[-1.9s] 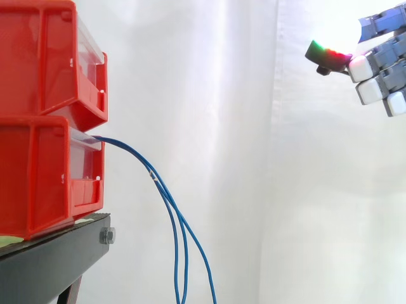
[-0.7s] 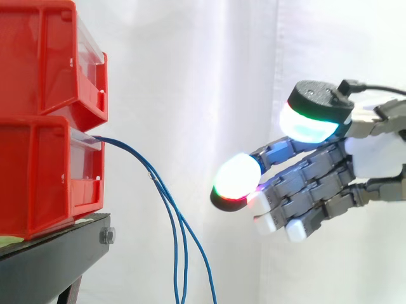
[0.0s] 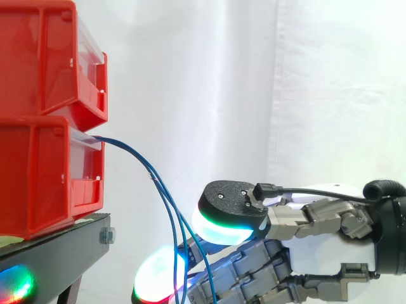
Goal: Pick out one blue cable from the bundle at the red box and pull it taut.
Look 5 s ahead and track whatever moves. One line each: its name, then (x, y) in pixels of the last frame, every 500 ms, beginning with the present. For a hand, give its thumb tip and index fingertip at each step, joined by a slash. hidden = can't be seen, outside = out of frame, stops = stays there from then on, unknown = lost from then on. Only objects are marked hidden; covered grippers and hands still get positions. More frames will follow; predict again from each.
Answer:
blue cable with white tag: (164, 195) (164, 195) (165, 195) (169, 194) (178, 195) (180, 193) (181, 189) (184, 183) (193, 181) (198, 180) (200, 179)
plain blue cable: (167, 194) (167, 194) (167, 194) (169, 193) (169, 193) (168, 193) (169, 192) (176, 186) (188, 183) (193, 184) (190, 187)
plain blue cable: (172, 199) (172, 199) (173, 199) (174, 199) (183, 196) (184, 194) (190, 191) (191, 185) (202, 183) (209, 182) (208, 182)
five-fingered robot hand: (211, 229)/(152, 276) (200, 180)/(138, 239) (193, 165)/(132, 222) (190, 163)/(138, 210) (190, 161)/(145, 202) (189, 155)/(148, 198) (181, 144)/(140, 183) (178, 144)/(142, 174) (181, 143)/(154, 175) (190, 152)/(164, 181) (198, 166)/(169, 186)

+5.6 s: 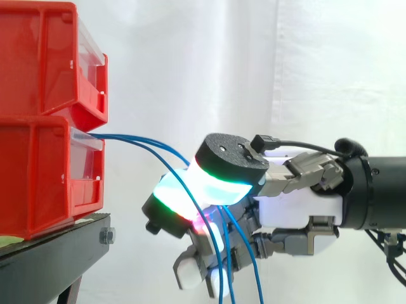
blue cable with white tag: (202, 178) (212, 166) (219, 157) (214, 161) (210, 166) (210, 167) stops
plain blue cable: (187, 189) (176, 192) (167, 194) stops
plain blue cable: (207, 181) (217, 165) (225, 154) (219, 160) (214, 167) (215, 170) (220, 171) (217, 172) (211, 176) (206, 180) (200, 184)
five-fingered robot hand: (208, 184)/(176, 192) (203, 143)/(177, 172) (199, 113)/(179, 157) (202, 128)/(178, 160) (205, 143)/(177, 163) (210, 148)/(177, 165) (204, 132)/(178, 166) (197, 123)/(178, 167) (202, 134)/(178, 167) (206, 145)/(178, 167) (205, 144)/(180, 168)

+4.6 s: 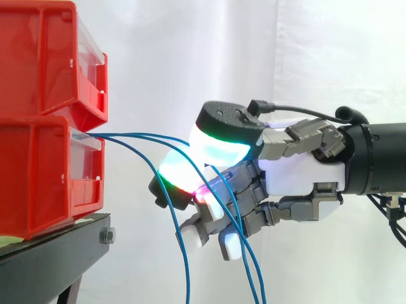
blue cable with white tag: (213, 167) (213, 167) (213, 168) (214, 168) (214, 169) (214, 170) (219, 168) (222, 166) (226, 167) (231, 170) (240, 173)
plain blue cable: (205, 181) (199, 185) (193, 188) (188, 191) (189, 192) (190, 192) (192, 191) (184, 190) (181, 189) stops
five-fingered robot hand: (207, 147)/(178, 167) (205, 143)/(180, 168) (203, 139)/(182, 169) (200, 136)/(183, 170) (199, 137)/(184, 171) (198, 139)/(184, 172) (200, 138)/(187, 171) (206, 138)/(193, 169) (209, 139)/(196, 169) (212, 140)/(199, 169) (217, 143)/(204, 173)

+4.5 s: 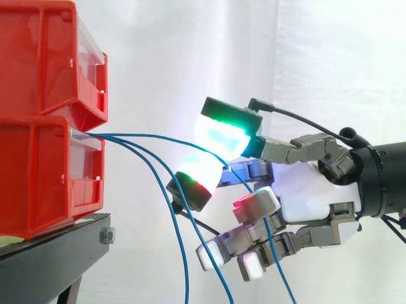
blue cable with white tag: (231, 170) (240, 173) (248, 175) (249, 177) (248, 179) (247, 181) (246, 185) (246, 187) (251, 180) (254, 177) (263, 177)
five-fingered robot hand: (212, 140)/(199, 169) (217, 143)/(204, 173) (222, 147)/(209, 177) (223, 150)/(210, 179) (223, 152)/(210, 182) (223, 155)/(210, 184) (223, 161)/(210, 190) (225, 165)/(212, 193) (235, 158)/(221, 187) (240, 156)/(227, 184) (260, 160)/(247, 187)

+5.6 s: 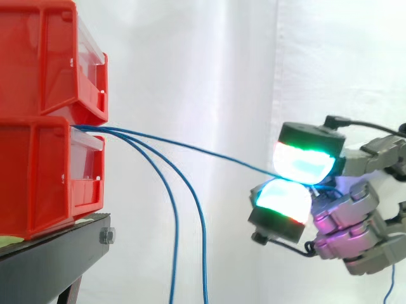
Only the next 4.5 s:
blue cable with white tag: (279, 177) (282, 164) stops
five-fingered robot hand: (296, 168)/(283, 194) (300, 156)/(289, 183) stops

